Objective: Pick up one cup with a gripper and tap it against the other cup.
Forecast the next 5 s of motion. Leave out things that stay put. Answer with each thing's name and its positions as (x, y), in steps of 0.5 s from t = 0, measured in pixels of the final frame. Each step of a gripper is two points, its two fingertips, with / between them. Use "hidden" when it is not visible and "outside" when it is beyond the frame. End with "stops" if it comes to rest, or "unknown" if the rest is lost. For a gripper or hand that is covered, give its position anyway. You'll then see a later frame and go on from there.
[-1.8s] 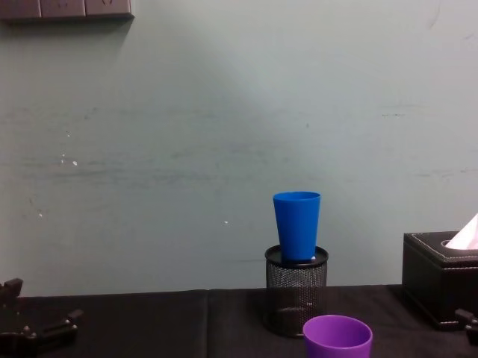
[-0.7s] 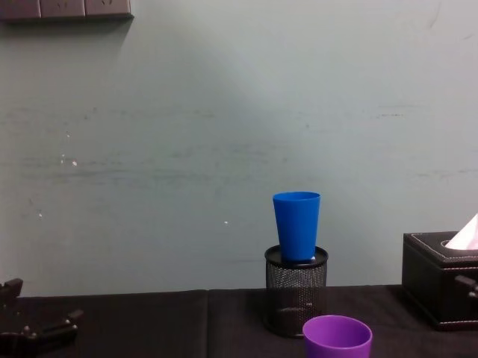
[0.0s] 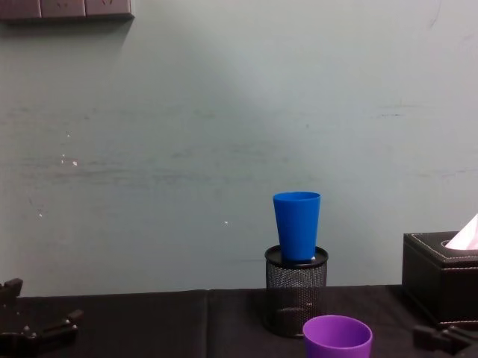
purple plastic cup: (337, 351) (337, 351) (334, 350) (331, 349) (329, 349) (329, 347) (330, 334) (330, 311) (329, 256) (333, 243) (334, 243)
robot's right gripper: outside/(412, 336) outside/(388, 336) outside/(364, 327) (306, 354)/(349, 324) (296, 352)/(339, 324) (298, 349)/(335, 325) (301, 348)/(333, 327) (300, 290)/(331, 274) (302, 229)/(331, 217) (304, 221)/(332, 208) (305, 223)/(334, 209)

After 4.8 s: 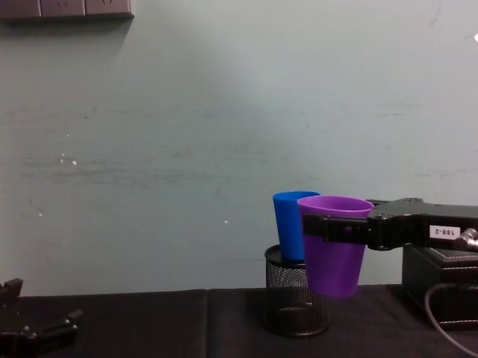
purple plastic cup: (334, 244) (334, 242) (334, 242) (334, 242) (334, 242) (334, 242) (334, 242) (334, 242) (334, 242) (334, 242) (330, 257)
robot's right gripper: (305, 223)/(334, 210) (305, 222)/(334, 209) (305, 222)/(334, 209) (305, 222)/(334, 209) (305, 222)/(333, 209) (305, 222)/(334, 209) (305, 222)/(334, 209) (305, 222)/(333, 209) (305, 222)/(334, 209) (305, 222)/(334, 209) (301, 235)/(330, 221)

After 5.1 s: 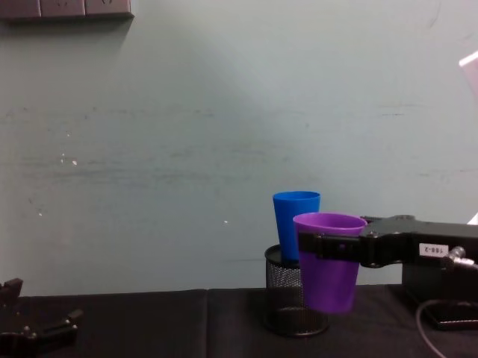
purple plastic cup: (329, 260) (315, 251) (307, 242) (305, 236) (304, 232) (305, 227) (306, 223) stops
robot's right gripper: (301, 241)/(329, 227) (288, 233)/(316, 220) (282, 224)/(310, 214) (281, 218)/(308, 210) (278, 213)/(305, 205) (280, 208)/(306, 201) stops

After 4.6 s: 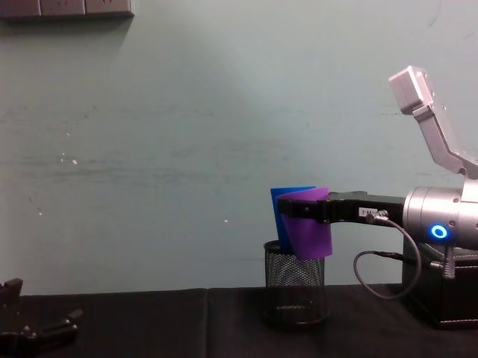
purple plastic cup: (307, 222) (307, 222) (307, 222) (307, 222) (307, 222) (307, 222) (307, 222) (307, 222) (303, 224) (314, 243) (326, 285)
robot's right gripper: (280, 205)/(306, 198) (280, 205)/(306, 198) (280, 205)/(306, 198) (280, 205)/(306, 198) (280, 205)/(306, 198) (280, 205)/(306, 198) (280, 205)/(306, 198) (280, 205)/(306, 198) (273, 203)/(299, 196) (284, 218)/(309, 210) (294, 271)/(319, 255)

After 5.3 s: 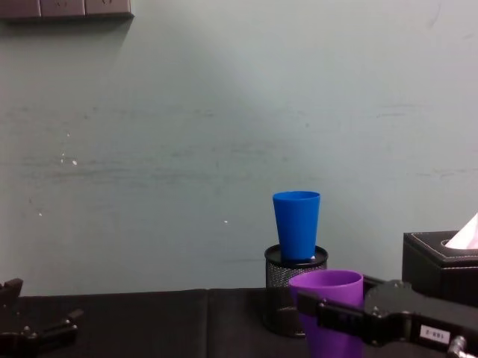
purple plastic cup: (330, 316) (329, 332) (329, 343) (328, 349) (329, 349) (331, 350) (335, 351) (339, 353) stops
robot's right gripper: (299, 301)/(323, 281) (298, 324)/(323, 304) (300, 334)/(325, 315) (298, 342)/(324, 323) (296, 345)/(328, 322) (295, 347)/(330, 320) (296, 331)/(333, 299) (314, 260)/(358, 236) (383, 261)/(439, 253) (402, 296)/(461, 293) (403, 296)/(462, 293)

